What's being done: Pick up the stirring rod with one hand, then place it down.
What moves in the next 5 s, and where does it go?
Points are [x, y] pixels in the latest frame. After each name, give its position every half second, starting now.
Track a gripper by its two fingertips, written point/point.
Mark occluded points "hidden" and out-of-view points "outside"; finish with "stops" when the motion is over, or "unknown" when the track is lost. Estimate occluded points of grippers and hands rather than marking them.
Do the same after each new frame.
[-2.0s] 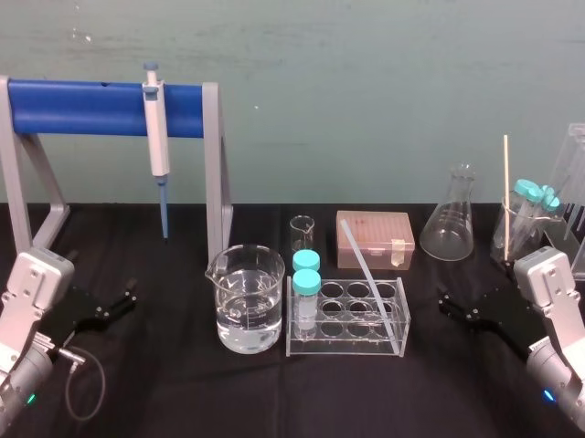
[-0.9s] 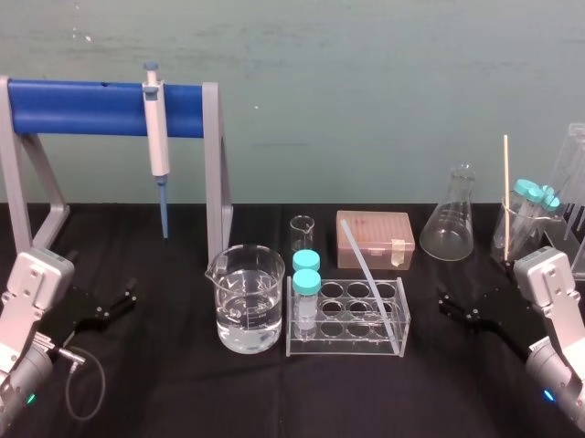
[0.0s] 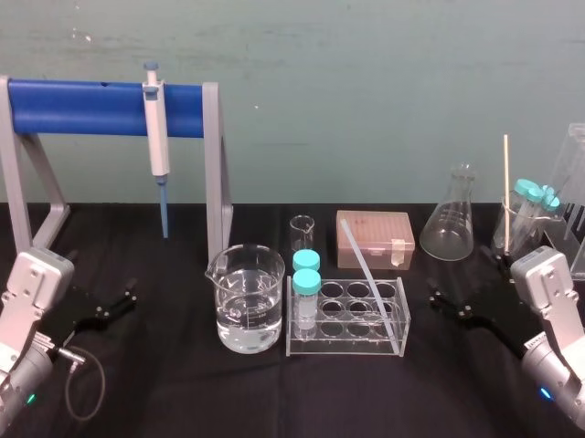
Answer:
translucent white stirring rod: [370, 287] [370, 287] [370, 287] [370, 287] [370, 287] [370, 287] [373, 284] [378, 282] [381, 276] [395, 261] [415, 241]
robot's right gripper: [429, 278]/[478, 249] [378, 267]/[422, 228] [355, 259]/[393, 221] [341, 256]/[376, 219] [341, 257]/[375, 221] [340, 257]/[374, 221] [346, 250]/[368, 227] [356, 243]/[362, 236] [359, 241]/[362, 238] [369, 204]/[373, 201] [402, 160]/[406, 156]

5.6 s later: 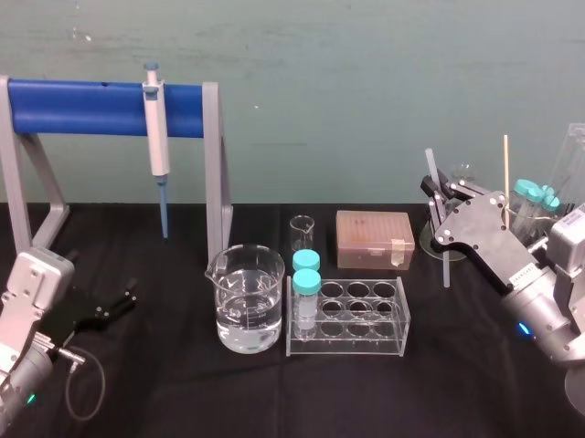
translucent white stirring rod: [441, 217] [444, 230] [445, 231] [445, 231] [445, 231] [445, 231] [445, 231] [445, 231] [445, 231] [434, 232] [414, 235]
robot's right gripper: [426, 177]/[431, 174] [429, 190]/[434, 187] [429, 190]/[434, 187] [429, 190]/[434, 187] [428, 190]/[434, 187] [428, 190]/[434, 187] [429, 190]/[434, 187] [429, 190]/[434, 187] [429, 190]/[434, 187] [424, 191]/[429, 188] [394, 199]/[398, 195]

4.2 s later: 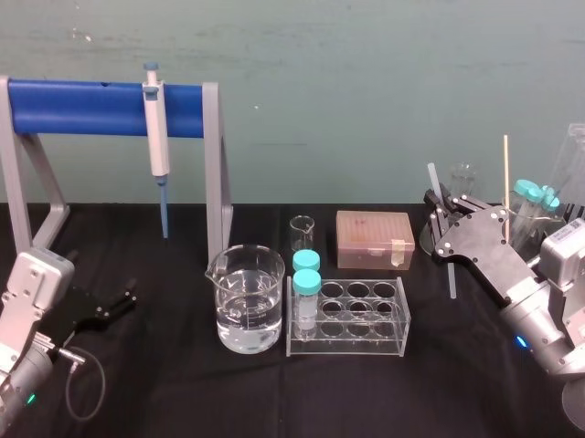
translucent white stirring rod: [445, 231] [427, 233] [402, 238] [375, 244] [367, 253] [368, 266] [372, 275] [374, 276] [372, 283] stops
robot's right gripper: [429, 190]/[434, 187] [412, 194]/[417, 191] [381, 201]/[385, 196] [354, 208]/[358, 204] [345, 220]/[349, 215] [345, 232]/[349, 228] [352, 241]/[356, 238] [354, 241]/[357, 238] [351, 242]/[357, 236] [341, 248]/[362, 226] [334, 256]/[370, 220]

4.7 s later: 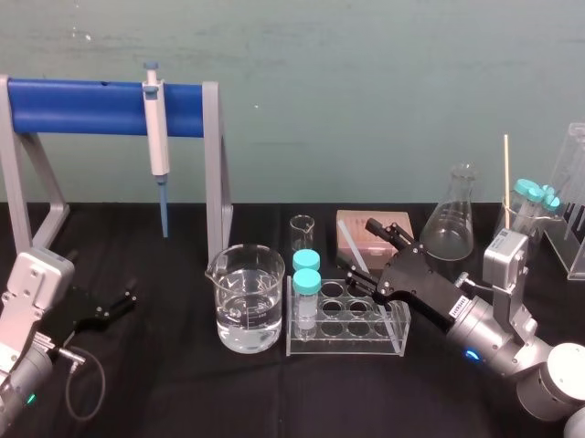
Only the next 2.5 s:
robot's right gripper: [337, 252]/[365, 223] [340, 249]/[377, 213] [393, 219]/[439, 196] [431, 252]/[478, 241] stops

